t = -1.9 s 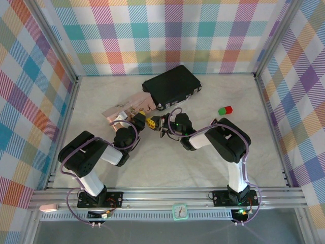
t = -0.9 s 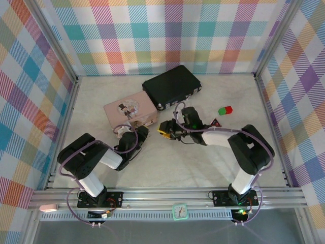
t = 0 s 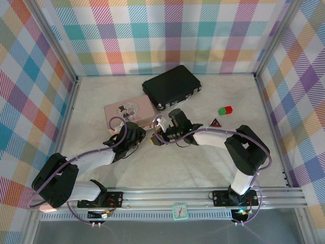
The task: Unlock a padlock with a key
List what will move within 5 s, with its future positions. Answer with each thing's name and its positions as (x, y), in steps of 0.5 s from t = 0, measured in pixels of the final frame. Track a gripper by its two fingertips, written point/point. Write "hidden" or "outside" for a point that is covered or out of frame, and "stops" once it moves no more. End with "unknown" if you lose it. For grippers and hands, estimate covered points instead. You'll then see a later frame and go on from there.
pink tin case: (131, 114) (131, 114) (131, 114) (132, 114) (133, 115) (133, 118) (136, 121) (136, 121) (136, 121) (134, 120) (133, 118)
brass padlock: hidden hidden hidden (137, 127) (139, 129) (137, 134) hidden (150, 144) hidden hidden hidden
small key: (146, 138) hidden hidden hidden (147, 142) (145, 146) hidden (152, 148) hidden hidden hidden
robot's left gripper: (141, 132)/(143, 130) (142, 132)/(144, 130) (142, 132)/(143, 130) (144, 130)/(145, 128) (146, 133)/(147, 132) (142, 135)/(143, 134) (145, 143)/(150, 140) (137, 145)/(147, 136) (117, 140)/(128, 130) (112, 139)/(122, 128) (110, 137)/(119, 126)
robot's right gripper: (150, 138)/(153, 135) (146, 140)/(148, 137) (146, 136)/(146, 136) (148, 134)/(148, 134) (150, 122)/(150, 122) (154, 121)/(154, 121) (164, 128)/(164, 128) (162, 135)/(166, 133) (147, 146)/(152, 140) (147, 148)/(151, 140) (148, 139)/(148, 139)

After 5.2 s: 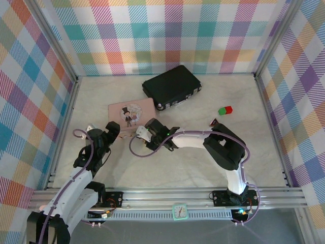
brass padlock: hidden hidden hidden (141, 139) (141, 136) (140, 136) (137, 134) (145, 140) (154, 147) (157, 149) (157, 149)
robot's left gripper: (106, 136)/(115, 124) (107, 135)/(118, 124) (101, 127)/(112, 116) (103, 124)/(113, 114) (109, 122)/(119, 115) (110, 122)/(119, 115) (112, 123)/(121, 117) (102, 124)/(114, 115) (93, 128)/(107, 117) (92, 129)/(106, 119) (83, 123)/(100, 115)
robot's right gripper: (148, 139)/(148, 138) (148, 141)/(148, 139) (147, 146)/(148, 140) (144, 140)/(145, 139) (144, 138)/(144, 137) (143, 136)/(144, 135) (138, 136)/(139, 135) (145, 142)/(145, 140) (162, 152)/(162, 151) (163, 147)/(170, 138) (195, 113)/(210, 108)

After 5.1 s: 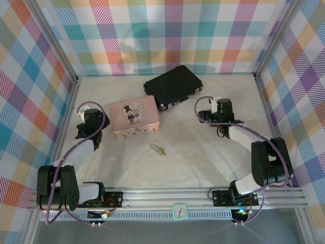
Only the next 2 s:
pink tin case: (135, 116) (136, 116) (139, 118) (141, 119) (142, 119)
robot's left gripper: (83, 123)/(100, 116) (88, 125)/(105, 120) (94, 127)/(111, 123) (95, 124)/(112, 121) (95, 124)/(112, 120)
robot's right gripper: (203, 112)/(219, 109) (216, 109)/(233, 109) (215, 117)/(232, 117) stops

